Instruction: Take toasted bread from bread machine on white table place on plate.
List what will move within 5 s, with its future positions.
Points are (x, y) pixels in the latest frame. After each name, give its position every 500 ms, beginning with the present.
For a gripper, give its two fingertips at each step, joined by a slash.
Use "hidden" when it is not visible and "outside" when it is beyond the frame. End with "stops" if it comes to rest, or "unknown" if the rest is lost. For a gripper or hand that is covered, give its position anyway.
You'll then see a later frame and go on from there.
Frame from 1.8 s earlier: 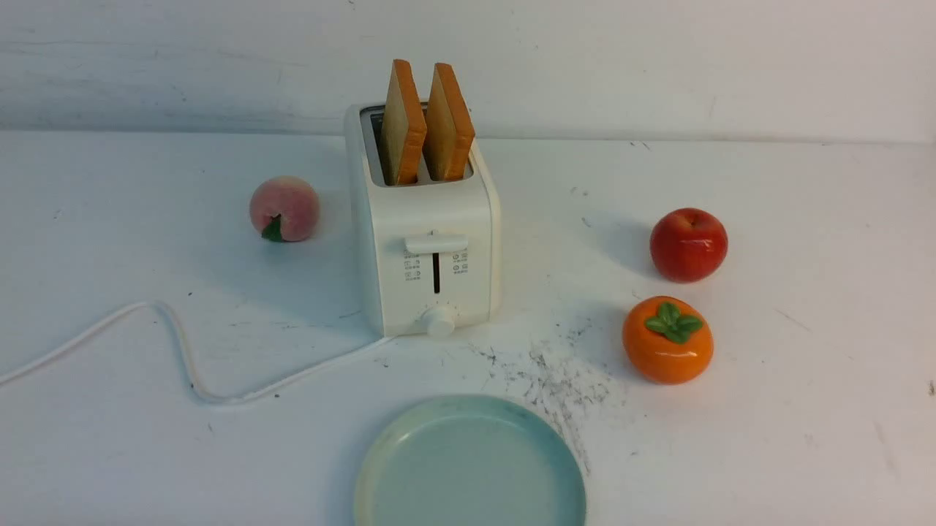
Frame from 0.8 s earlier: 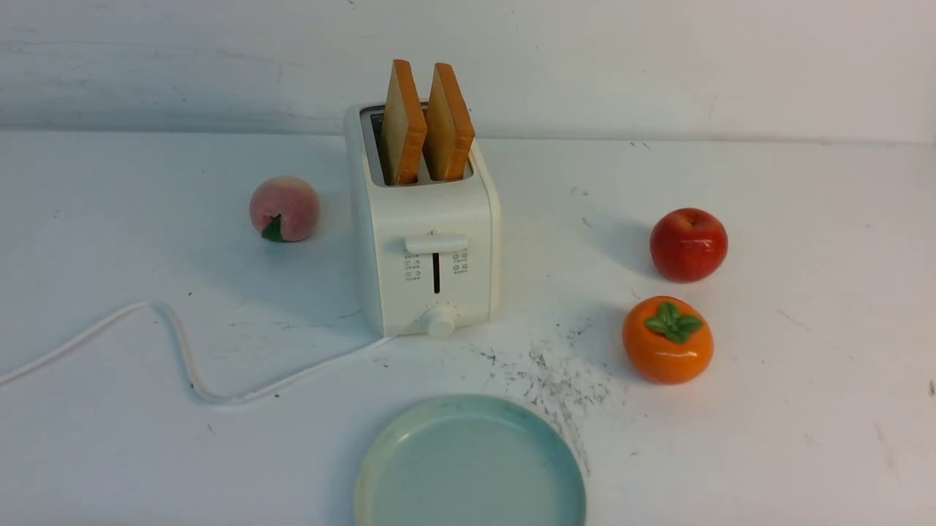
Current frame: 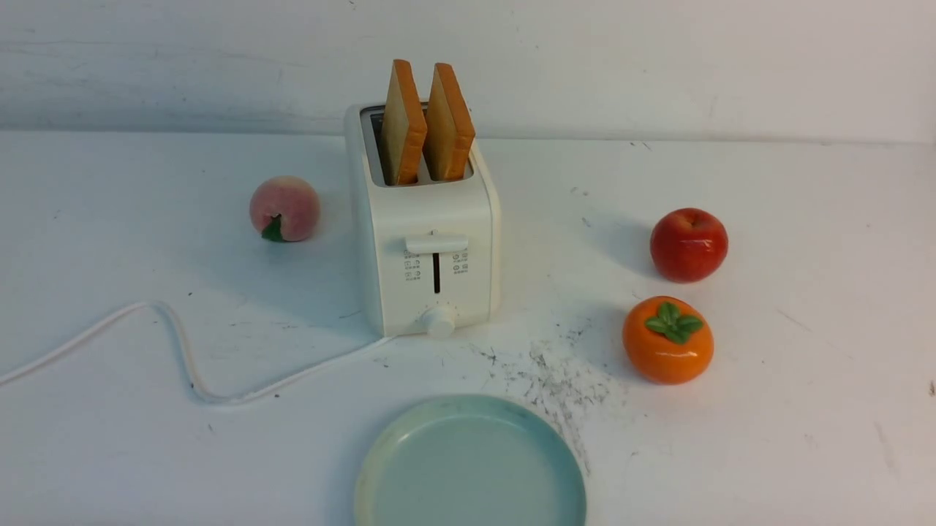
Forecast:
toast slice: (448, 127) (448, 127) (448, 127) (448, 127) (448, 127) (448, 127) (448, 127) (448, 127) (447, 124) (466, 67) (591, 213)
robot's left gripper: outside outside outside outside outside (15, 514)/(32, 497) outside outside (0, 490)/outside (28, 492)/(28, 487) (127, 411)/(128, 410)
robot's right gripper: outside outside outside (912, 358)/(913, 358) (671, 350)/(673, 349) (559, 198)/(560, 197) (478, 119)/(505, 111) (458, 125)/(498, 117) (457, 134)/(483, 132) (475, 65)/(488, 62) (714, 67)/(730, 63)

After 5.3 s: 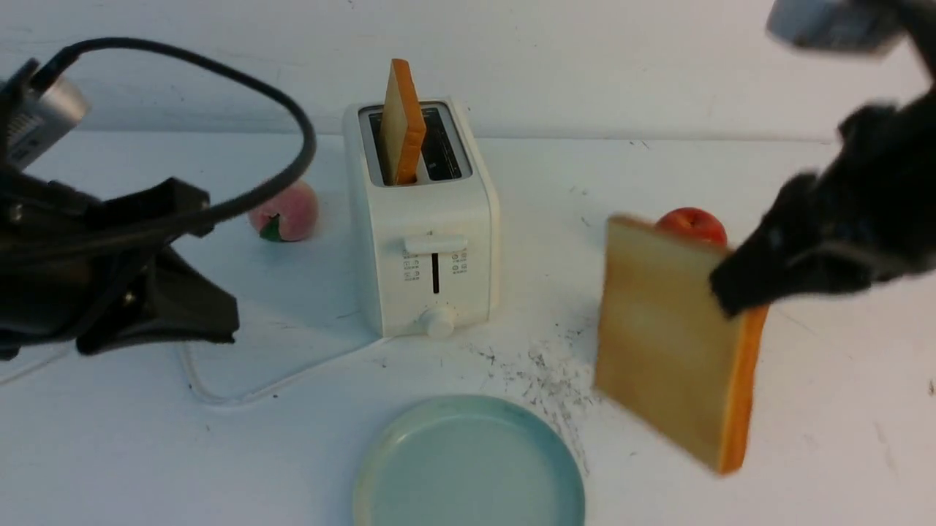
toast slice: (679, 343) (525, 421) (467, 459) (473, 473) (473, 482) stops
robot's left gripper: (225, 318)/(227, 317) (257, 294)/(261, 292) (256, 292)/(262, 289) (256, 293)/(263, 289) (287, 240)/(295, 235) (337, 182)/(337, 182) (416, 147)/(419, 146) (406, 123)/(457, 110) (398, 117)/(439, 110) (414, 114)/(417, 113) (393, 98)/(396, 98)
robot's right gripper: (719, 279)/(733, 274) (529, 412)/(538, 413) (515, 457)/(524, 457) (511, 465)/(543, 459) (575, 366)/(617, 334) (765, 309)/(766, 308) (919, 487)/(920, 487) (911, 483)/(913, 482) (908, 482)/(911, 481) (908, 490)/(913, 488) (904, 491)/(910, 489)

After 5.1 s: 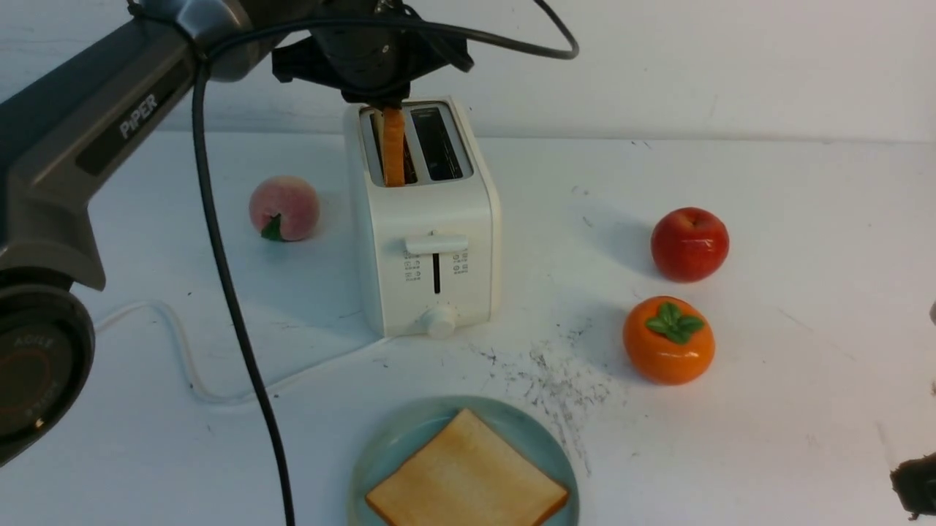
toast slice: (467, 485) (467, 485) (467, 485) (467, 485) (467, 485) (467, 485) (467, 485) (469, 479) (450, 464) (437, 456) (431, 451)
toast slice: (389, 126) (386, 131) (373, 81) (360, 30) (382, 99) (457, 345) (478, 468) (463, 477) (429, 465) (413, 459) (408, 457)
light blue plate: (464, 494) (464, 494) (464, 494) (464, 494) (464, 494) (464, 494) (464, 494) (466, 489) (452, 472) (440, 462) (434, 457)
robot's left gripper: (391, 98)/(394, 97) (376, 119)/(396, 118) (359, 144)/(404, 143) (371, 94)/(387, 93) outside (427, 352)/(445, 349) (467, 465)/(481, 464) (429, 465)/(460, 467) (357, 440)/(411, 445) (344, 385)/(400, 392) (359, 373)/(395, 375)
robot's right gripper: (903, 491)/(909, 489) (900, 491)/(907, 488) (897, 491)/(906, 488) (895, 485)/(905, 481) (894, 485)/(905, 481) (892, 482)/(905, 477) (891, 481)/(904, 476) (889, 481)/(904, 475) stops

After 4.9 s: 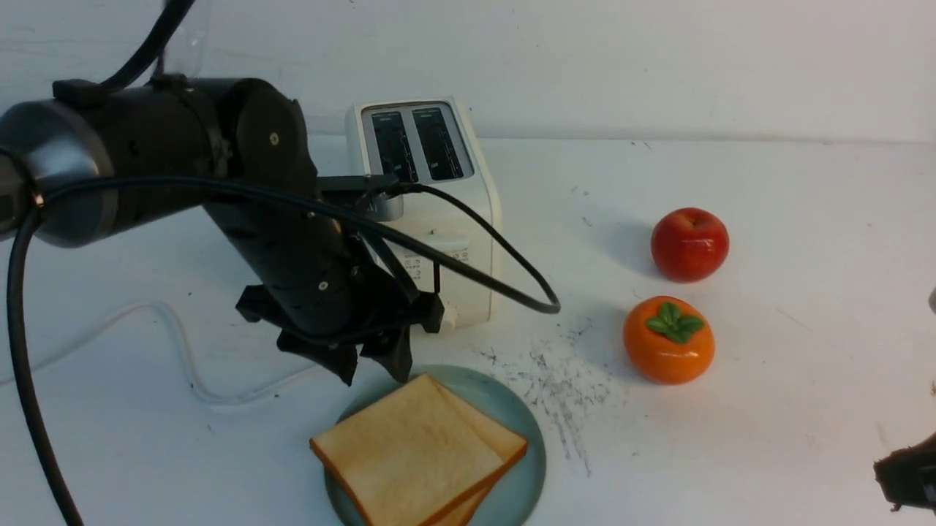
robot's left gripper: (356, 366)/(406, 370) (372, 320)/(372, 320) (362, 281)/(362, 281) (365, 277)/(365, 277) (365, 276)/(365, 276) (369, 267)/(369, 267) (357, 256)/(357, 256) (89, 210)/(89, 210) outside (131, 407)/(133, 406) (122, 366)/(124, 365)
robot's right gripper: (884, 481)/(900, 475) (911, 497)/(925, 491) outside outside outside outside outside outside outside stops

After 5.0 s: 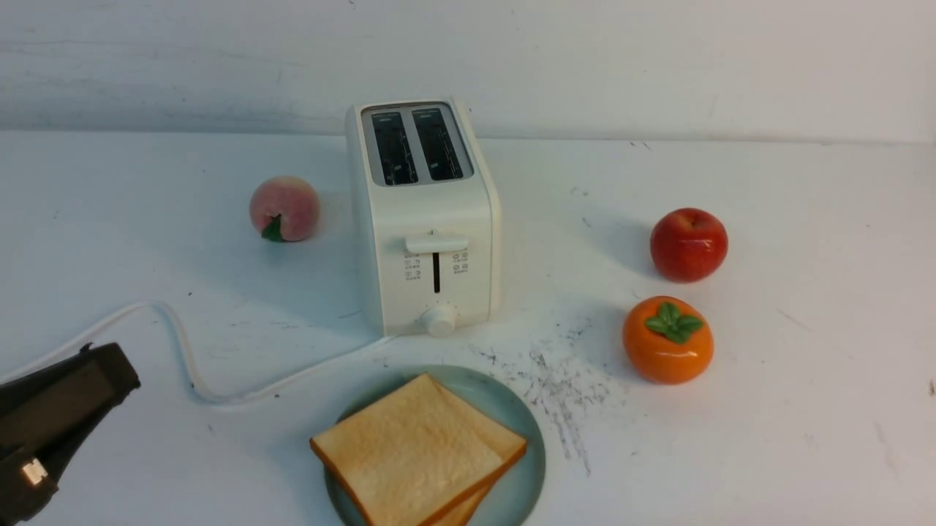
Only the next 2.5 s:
robot's left gripper: (122, 366)/(124, 365) (136, 456)/(138, 456) outside outside stops

